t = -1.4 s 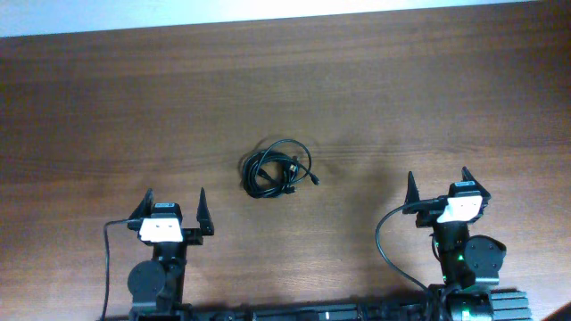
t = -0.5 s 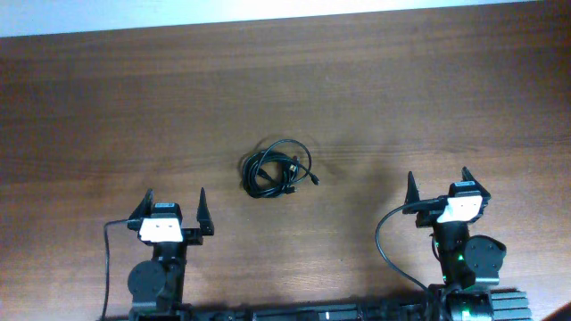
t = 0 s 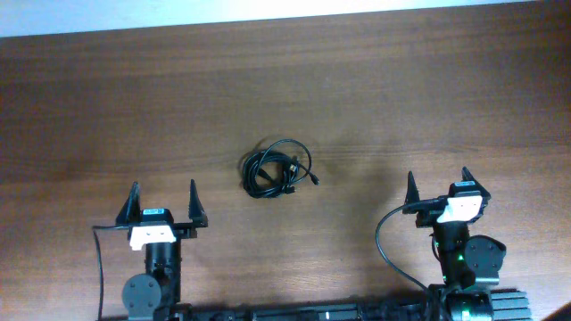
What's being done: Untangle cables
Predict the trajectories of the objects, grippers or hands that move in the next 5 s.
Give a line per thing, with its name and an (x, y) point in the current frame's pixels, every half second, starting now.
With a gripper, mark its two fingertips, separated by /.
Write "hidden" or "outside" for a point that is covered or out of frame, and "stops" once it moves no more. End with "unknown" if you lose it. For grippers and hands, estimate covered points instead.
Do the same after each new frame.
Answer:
short black cable: (278, 169) (278, 169) (278, 169) (278, 169) (271, 155) (269, 152) (270, 153) (276, 148) (280, 158) (283, 159) (255, 131)
long black cable: (275, 170) (275, 170) (275, 170) (276, 170) (269, 158) (268, 156) (269, 157) (275, 151) (277, 159) (280, 160) (253, 133)
black cable: (270, 174) (271, 174) (272, 174) (272, 174) (266, 162) (266, 159) (268, 160) (272, 154) (274, 160) (277, 161) (250, 134)
robot's left gripper: (138, 183)/(190, 180) (156, 134)/(206, 137) (233, 161)/(258, 160) (241, 178)/(254, 178) (242, 175)/(242, 175) (232, 175)/(260, 159) (233, 170)/(247, 166) (249, 166)/(249, 166) (255, 134)/(255, 134) (277, 143)/(277, 143) (219, 100)/(219, 100)
robot's right gripper: (412, 173)/(461, 169) (412, 173)/(461, 169) (412, 173)/(461, 169) (412, 173)/(461, 169) (412, 173)/(461, 169) (411, 173)/(460, 169) (395, 176)/(427, 175) (374, 188)/(399, 183) (350, 156)/(365, 146) (306, 165)/(312, 156) (347, 128)/(351, 126)

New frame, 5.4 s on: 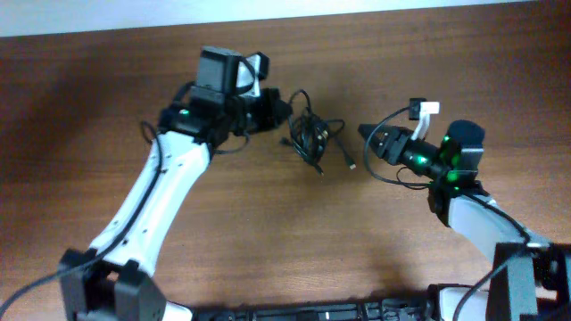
short black cable: (313, 133) (305, 155) (302, 164) (300, 162) (285, 123) (267, 111) (274, 121) (278, 123) (286, 130) (298, 124) (303, 118)
long black cable: (311, 135) (302, 158) (299, 167) (297, 165) (282, 126) (264, 115) (270, 124) (272, 120) (283, 132) (295, 128) (296, 121)
black cable: (309, 136) (299, 160) (295, 169) (293, 168) (277, 129) (261, 118) (266, 124) (260, 115) (273, 122) (286, 118) (289, 116)
robot's left gripper: (289, 110)/(289, 110) (267, 117)/(304, 109) (257, 132)/(277, 137) (273, 159)/(287, 165) (268, 130)/(268, 130) (250, 130)/(250, 130) (263, 131)/(263, 131) (252, 107)/(252, 107) (258, 108)/(258, 108) (251, 102)/(251, 102) (227, 92)/(227, 92)
robot's right gripper: (361, 128)/(367, 128) (399, 149)/(430, 162) (353, 147)/(386, 147) (361, 145)/(397, 148) (346, 152)/(375, 154) (272, 136)/(285, 140) (295, 143)/(295, 143) (350, 117)/(368, 126) (272, 127)/(283, 134) (334, 141)/(336, 142) (351, 124)/(365, 124)

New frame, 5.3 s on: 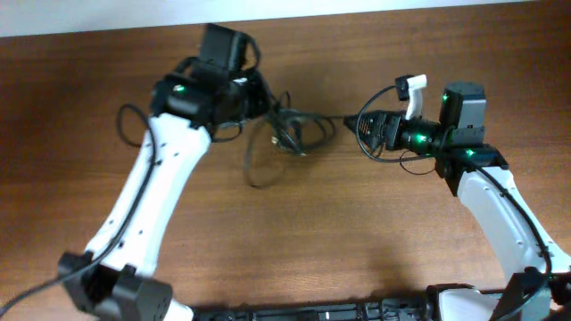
short black cable: (294, 130) (328, 150) (330, 151) (330, 152) (337, 148) (344, 145) (292, 155) (283, 157) (283, 156) (302, 140) (352, 108)
long black cable: (285, 136) (328, 157) (343, 162) (344, 168) (345, 165) (346, 163) (288, 167) (281, 169) (281, 169) (279, 175) (270, 187)
black cable: (284, 130) (317, 153) (318, 154) (318, 155) (323, 155) (327, 154) (265, 161) (259, 156) (259, 156) (250, 161) (229, 167)
robot's left gripper: (253, 103)/(267, 98) (231, 107)/(274, 91) (232, 108)/(275, 92) (266, 139)/(306, 124) (283, 148)/(316, 136) (308, 172)/(326, 165) (227, 174)/(239, 169) (227, 141)/(241, 136) (239, 145)/(256, 141) (230, 168)/(247, 162) (202, 179)/(212, 176)
robot's right gripper: (347, 120)/(368, 121) (379, 180)/(418, 191) (363, 126)/(389, 117) (354, 144)/(363, 140) (358, 147)/(358, 147) (368, 94)/(368, 94) (486, 25)/(500, 26) (330, 126)/(350, 121) (302, 134)/(313, 132) (309, 140)/(309, 140) (468, 67)/(469, 67)

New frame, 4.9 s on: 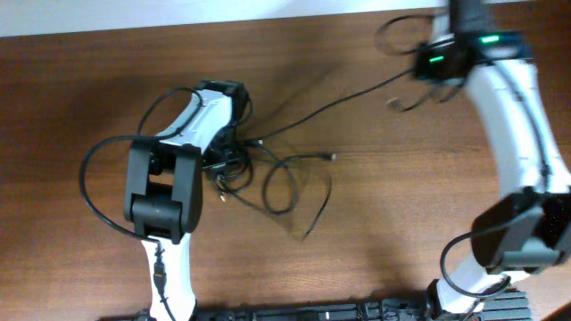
short black cable: (335, 109) (419, 103) (434, 111) (443, 114) (440, 120) (439, 123) (439, 123) (439, 125) (435, 128) (426, 118) (423, 126)
long black cable: (274, 187) (255, 185) stops
black cable: (232, 169) (218, 162) (217, 161) (217, 160) (217, 160) (217, 160) (217, 159) (219, 155) stops
robot's left gripper: (211, 180)/(220, 177) (193, 176)/(204, 173) (188, 173)/(207, 166) (181, 172)/(217, 157) (183, 172)/(218, 156) (184, 170)/(220, 155) (186, 169)/(221, 153) (190, 165)/(224, 148) stops
robot's right gripper: (428, 69)/(428, 69) (505, 88)/(522, 94) (398, 90)/(435, 92) (471, 100)/(514, 115) (467, 168)/(485, 179) (406, 127)/(406, 127) (418, 139)/(451, 150) (423, 115)/(423, 115) (409, 174)/(442, 177) (414, 116)/(414, 116) (370, 129)/(406, 116)

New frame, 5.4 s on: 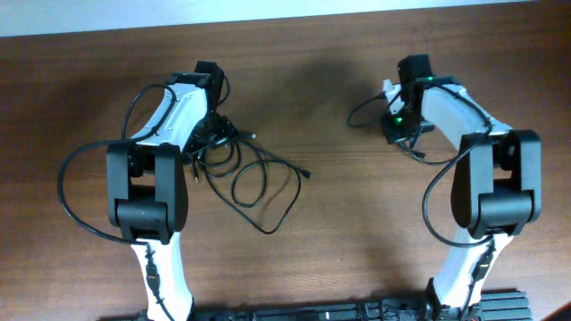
short black cable: (421, 132) (483, 56) (499, 46) (505, 44) stops
long black cable: (254, 183) (254, 183) (254, 183) (276, 181) (295, 183) (297, 184) (320, 161) (334, 148) (332, 139) (338, 116) (344, 94)
black cable: (219, 154) (219, 154) (219, 154) (255, 146) (284, 144) (291, 141) (305, 128) (310, 126) (301, 131) (291, 130) (281, 128)
robot's left gripper: (191, 164)/(226, 146) (191, 164)/(226, 146) (191, 164)/(226, 146) (217, 155)/(250, 135) (221, 99)/(263, 89) (215, 102)/(257, 90) (214, 110)/(257, 98) (241, 110)/(278, 96) (265, 149)/(298, 147) (271, 141)/(299, 123) (240, 155)/(240, 155)
robot's right gripper: (396, 137)/(396, 136) (506, 32)/(506, 32) (478, 48)/(521, 46) (368, 61)/(402, 64) (346, 123)/(371, 129) (302, 158)/(315, 163) (309, 142)/(309, 142) (314, 117)/(315, 117) (311, 96)/(311, 96) (309, 86)/(309, 86) (439, 30)/(439, 30)

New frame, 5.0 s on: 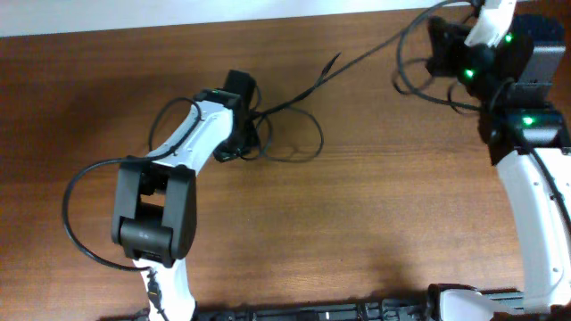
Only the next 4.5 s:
long black cable: (344, 94) (343, 127) (343, 138) (330, 151) (311, 179) (309, 188) (323, 166) (331, 155) (330, 159) (329, 163)
black cable: (281, 128) (267, 131) (268, 121) (259, 129) (254, 153) (281, 151) (313, 115) (335, 93) (342, 91) (349, 89)
robot's left gripper: (240, 155)/(240, 155) (188, 145)/(189, 145) (242, 118)/(242, 118) (239, 112)/(240, 111) (218, 112)/(219, 112) (248, 117)/(248, 117) (226, 112)/(230, 113) (254, 123)/(279, 132) (300, 96)/(338, 97) (329, 127)/(336, 127)
robot's right gripper: (439, 30)/(439, 30) (481, 82)/(483, 83) (311, 118)/(324, 113) (325, 142)/(325, 142) (314, 131)/(331, 125) (266, 112)/(281, 99) (307, 106)/(307, 106) (335, 22)/(336, 22) (339, 32)/(339, 32) outside

